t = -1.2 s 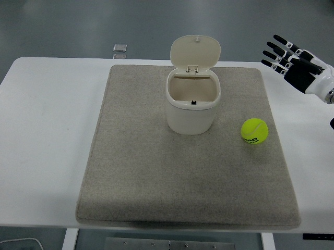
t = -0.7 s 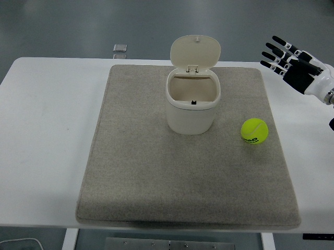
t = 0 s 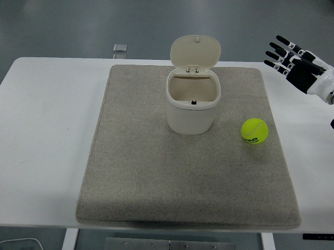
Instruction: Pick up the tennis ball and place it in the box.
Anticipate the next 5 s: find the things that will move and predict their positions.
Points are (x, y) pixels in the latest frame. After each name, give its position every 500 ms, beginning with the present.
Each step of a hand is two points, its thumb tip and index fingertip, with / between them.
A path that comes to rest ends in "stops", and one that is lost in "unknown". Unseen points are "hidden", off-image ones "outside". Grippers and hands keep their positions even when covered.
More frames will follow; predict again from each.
yellow tennis ball: (255, 131) (255, 131) (255, 131) (255, 131) (255, 131) (255, 131) (255, 131) (255, 131) (255, 130) (250, 119) (240, 95)
black and white robot hand: (276, 50)/(277, 37) (275, 53)/(277, 39) (263, 56)/(266, 36) (263, 82)/(262, 55) (264, 107)/(255, 76) (259, 127)/(243, 95) (257, 141)/(240, 110) (255, 144)/(238, 118) (252, 144)/(238, 124) (247, 132)/(234, 113) (237, 110)/(223, 89)

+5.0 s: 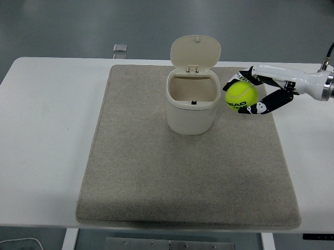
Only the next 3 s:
yellow tennis ball: (242, 96) (211, 77) (195, 79) (196, 85) (198, 100) (201, 103) (201, 103)
black and white robot hand: (239, 110)/(224, 90) (208, 92)/(193, 69) (192, 93)/(178, 71) (194, 98)/(178, 68) (204, 100)/(185, 67) (232, 85)/(221, 56) (253, 65)/(250, 46)

